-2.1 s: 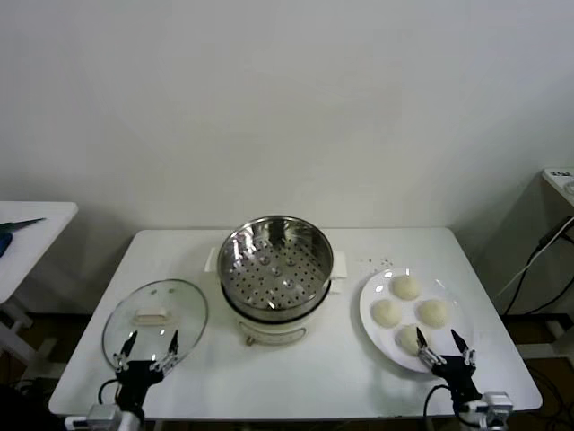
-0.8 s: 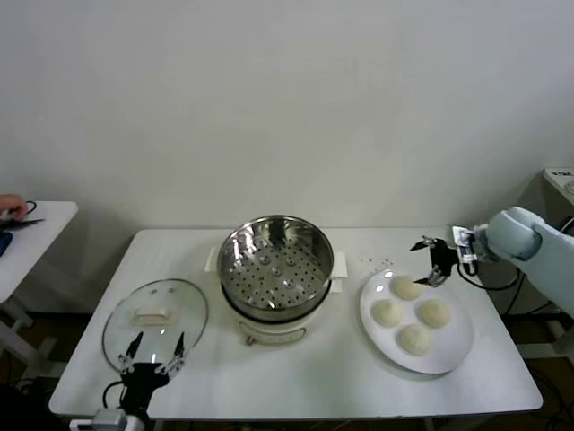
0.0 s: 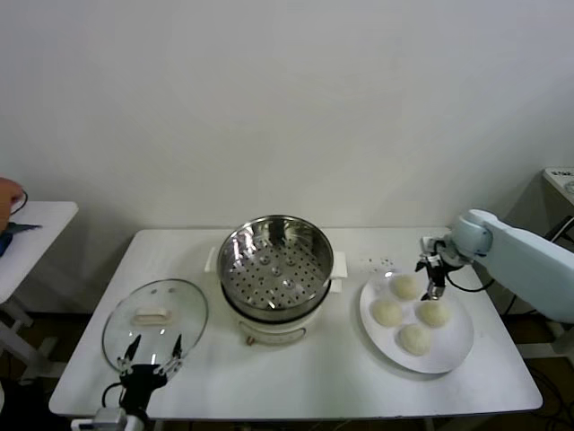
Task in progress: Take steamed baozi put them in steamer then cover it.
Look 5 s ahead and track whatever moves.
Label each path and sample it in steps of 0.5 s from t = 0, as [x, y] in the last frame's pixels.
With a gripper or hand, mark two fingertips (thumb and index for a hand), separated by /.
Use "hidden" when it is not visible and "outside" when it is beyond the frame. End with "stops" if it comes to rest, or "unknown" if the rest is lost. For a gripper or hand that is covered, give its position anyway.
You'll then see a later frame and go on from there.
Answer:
white baozi: [406, 287] [406, 287] [404, 286] [373, 251] [339, 223] [294, 232] [280, 242] stops
black-handled scissors: [11, 205] hidden hidden hidden [22, 209] stops
human hand: [11, 205]/[23, 198] [33, 214]/[43, 213] [41, 215]/[51, 216] outside outside outside outside outside outside outside outside
robot's right gripper: [414, 272]/[418, 301] [406, 273]/[408, 301] [404, 276]/[406, 297] [381, 234]/[389, 256] [305, 221]/[323, 236] [274, 230]/[295, 237] [268, 240]/[290, 246] [266, 229]/[296, 241] [333, 217]/[352, 245] [372, 268]/[381, 299] [382, 289]/[388, 320]

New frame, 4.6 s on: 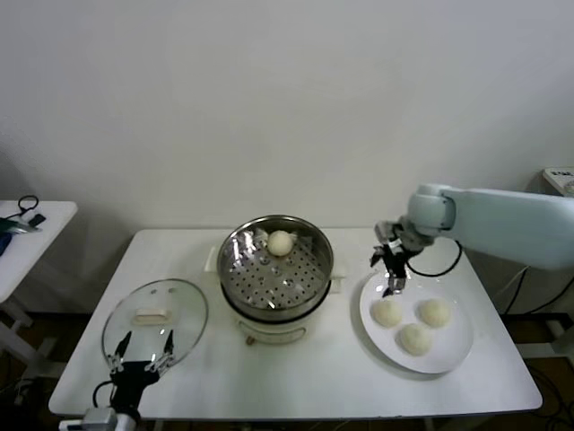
white baozi: [387, 312] [385, 312] [381, 299] [376, 276] [341, 251] [279, 244] [254, 261] [249, 266] stops
robot's right gripper: [375, 274]/[383, 305] [382, 292]/[388, 323] [383, 299]/[387, 326] [378, 279]/[383, 305] [324, 223]/[329, 250] [265, 237]/[268, 265] [249, 250]/[251, 277] [253, 243]/[255, 274] [343, 244]/[350, 275] [400, 292]/[407, 326] [410, 316]/[417, 350]

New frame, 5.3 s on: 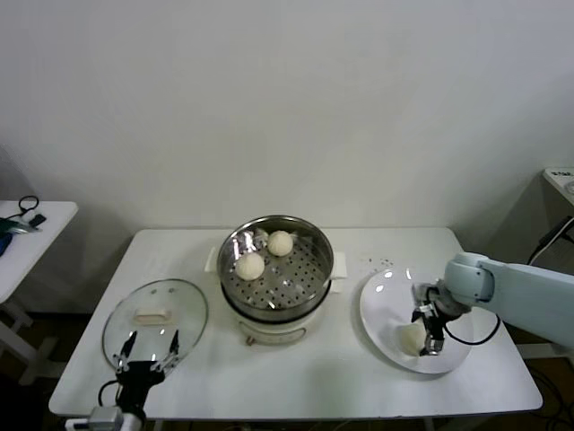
white baozi: [414, 339] [413, 338] [388, 267] [355, 237] [309, 267] [271, 292] stops
robot's right gripper: [411, 322]/[417, 356] [408, 325]/[414, 353] [393, 260]/[405, 285] [308, 226]/[332, 242] [268, 274]/[295, 282] [255, 290]/[284, 297] [268, 269]/[302, 283] [369, 237]/[392, 265] [418, 269]/[432, 299] [428, 291]/[439, 321] [430, 299]/[438, 325]

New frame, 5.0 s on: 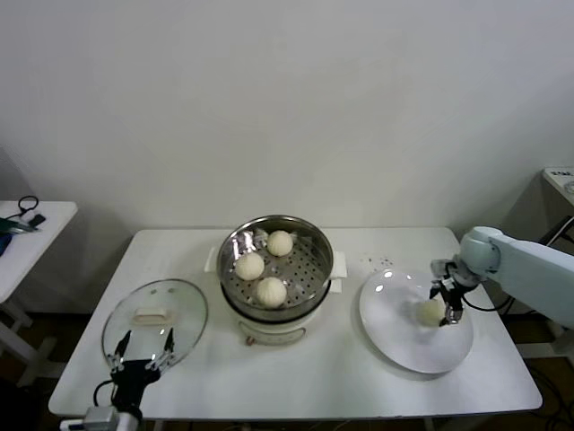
white baozi: [432, 312] [425, 295] [366, 239] [303, 242] [300, 261] [300, 267] stops
robot's left gripper: [129, 332]/[169, 330] [129, 330]/[169, 327] [130, 326]/[171, 324] [127, 326]/[168, 324] [128, 326]/[169, 324] [129, 326]/[169, 324] [129, 326]/[170, 325] [124, 318]/[166, 319] [116, 319]/[159, 321] [96, 318]/[134, 328] [129, 313]/[146, 328]
robot's right gripper: [430, 299]/[438, 325] [418, 277]/[426, 302] [353, 226]/[360, 252] [301, 234]/[307, 260] [299, 251]/[304, 276] [296, 250]/[303, 280] [290, 207]/[287, 239] [351, 174]/[328, 195] [408, 224]/[378, 235] [429, 297]/[397, 302] [437, 319]/[403, 322]

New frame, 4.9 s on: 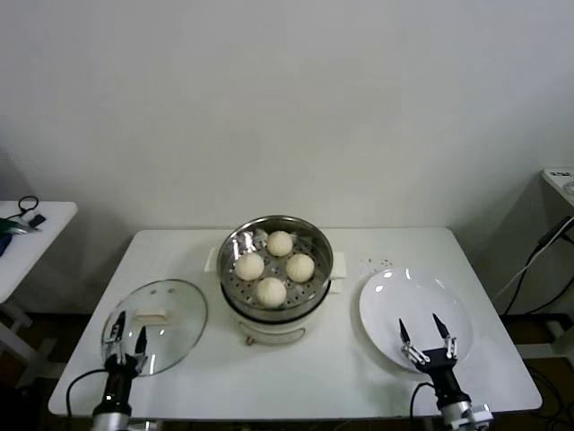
glass lid with white handle: [155, 327] [155, 327] [155, 327] [152, 327] [142, 310] [153, 268] [197, 242] [258, 250] [281, 257] [278, 261] [277, 261]
human hand: outside outside outside [2, 236]/[19, 236] [1, 235]/[16, 233] [0, 235]/[12, 232] [0, 237]/[5, 234] stops
robot's left gripper: [125, 314]/[145, 328] [134, 304]/[145, 321] [139, 297]/[145, 311] [145, 302]/[146, 305] [134, 287]/[135, 289] [123, 234]/[125, 236] [183, 213]/[184, 216] [250, 219]/[251, 222] [275, 227]/[275, 230] [268, 230]/[268, 232] [267, 235]/[267, 237]
robot's right gripper: [437, 316]/[403, 319] [441, 327]/[406, 330] [443, 331]/[407, 334] [443, 330]/[407, 332] [445, 326]/[409, 328] [450, 321]/[414, 323] [452, 317]/[415, 319] [456, 320]/[419, 321] [461, 323]/[423, 323] [464, 327]/[426, 326] [465, 326]/[427, 326]

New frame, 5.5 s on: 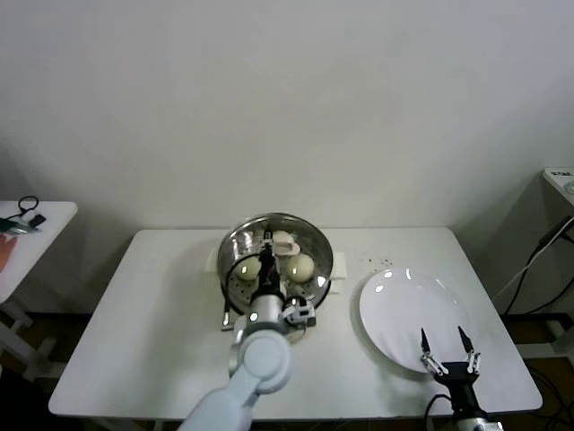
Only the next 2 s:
robot's left gripper: [267, 228]/[269, 236] [256, 225]/[267, 248] [177, 243]/[208, 262] [148, 287]/[187, 295] [140, 313]/[178, 314]

